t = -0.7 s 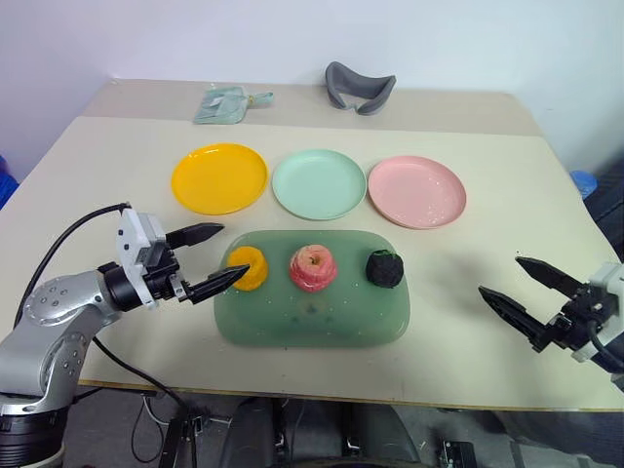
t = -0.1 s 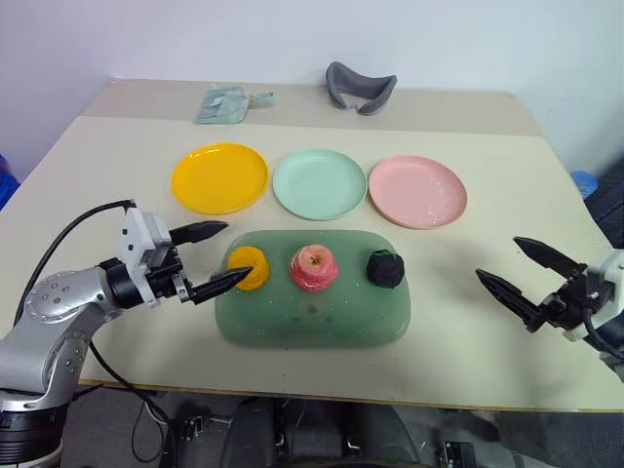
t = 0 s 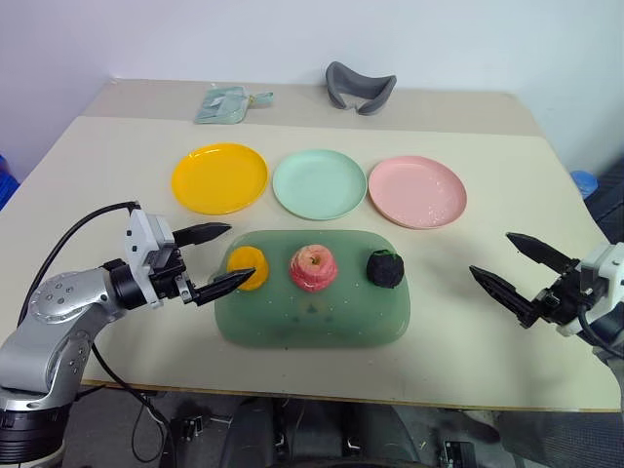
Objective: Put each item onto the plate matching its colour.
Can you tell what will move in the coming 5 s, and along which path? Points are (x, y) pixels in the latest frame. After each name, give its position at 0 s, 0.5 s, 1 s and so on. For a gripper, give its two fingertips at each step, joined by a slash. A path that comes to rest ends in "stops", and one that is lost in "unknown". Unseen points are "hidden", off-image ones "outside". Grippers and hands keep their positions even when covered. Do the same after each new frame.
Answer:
yellow-orange fruit: (248, 268) (247, 267) (247, 266) (241, 248) (225, 189) (220, 160) (227, 169) stops
pink-red apple: (313, 268) (313, 268) (313, 268) (313, 268) (313, 268) (313, 268) (313, 268) (312, 268) (312, 258) (333, 188) (395, 172)
left gripper: (255, 269)/(232, 226) (256, 272)/(233, 235) (256, 276)/(234, 243) (250, 258)/(229, 237) (238, 195)/(212, 183) (242, 167)/(209, 156) (260, 220)/(230, 191) (254, 290)/(241, 242) (242, 309)/(233, 258) (254, 281)/(235, 236) (283, 229)/(253, 197)
right gripper: (469, 266)/(506, 233) (426, 264)/(454, 224) (383, 262)/(403, 216) (356, 257)/(372, 208) (353, 247)/(371, 200) (349, 238)/(370, 194) (336, 254)/(357, 210) (316, 284)/(331, 241) (306, 276)/(321, 239) (328, 196)/(346, 173) (387, 173)/(407, 160)

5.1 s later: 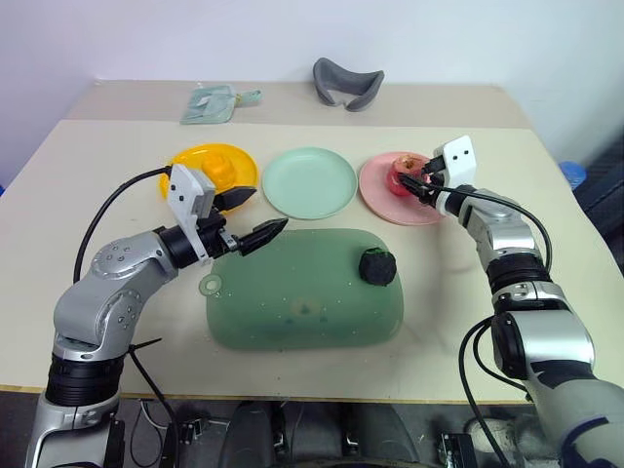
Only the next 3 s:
dark green fruit: (384, 268) (384, 268) (384, 268) (382, 272) (369, 246) (338, 195) (332, 179)
left gripper: (289, 219)/(257, 189) (290, 260)/(269, 220) (280, 292)/(272, 243) (274, 304)/(271, 252) (275, 292)/(266, 242) (262, 251)/(236, 216) (247, 235)/(211, 207)
right gripper: (398, 175)/(417, 164) (399, 224)/(425, 202) (390, 254)/(416, 229) (374, 271)/(392, 249) (355, 245)/(370, 231) (326, 194)/(342, 183) (318, 171)/(343, 151)

